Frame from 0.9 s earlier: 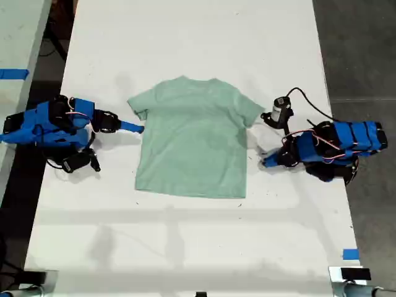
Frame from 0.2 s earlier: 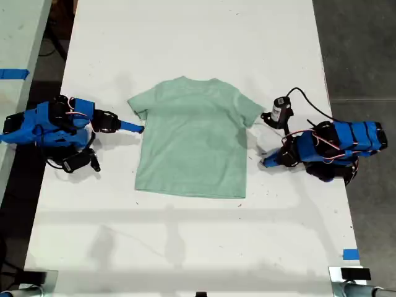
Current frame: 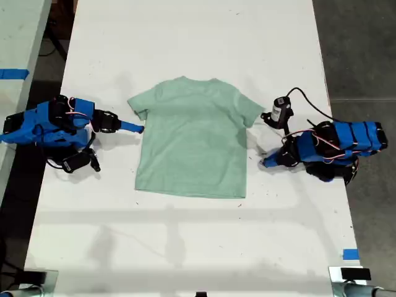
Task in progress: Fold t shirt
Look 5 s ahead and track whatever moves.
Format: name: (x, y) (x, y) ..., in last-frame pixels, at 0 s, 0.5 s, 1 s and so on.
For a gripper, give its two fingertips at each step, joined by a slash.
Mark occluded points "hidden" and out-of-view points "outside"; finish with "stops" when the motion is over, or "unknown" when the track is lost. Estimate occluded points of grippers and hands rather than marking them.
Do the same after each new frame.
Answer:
robot's left gripper: (138, 131)/(141, 132) (138, 131)/(141, 132) (138, 131)/(141, 132) (138, 131)/(141, 132) (138, 131)/(141, 132) (138, 131)/(141, 132) (138, 131)/(141, 130) (138, 124)/(143, 118) (130, 95)/(131, 95) (128, 89)/(129, 89) (128, 89)/(129, 89)
robot's right gripper: (267, 161)/(266, 163) (267, 161)/(266, 163) (267, 161)/(266, 163) (267, 161)/(266, 163) (267, 161)/(266, 163) (267, 161)/(266, 163) (267, 158)/(266, 159) (267, 154)/(266, 154) (267, 140)/(266, 139) stops

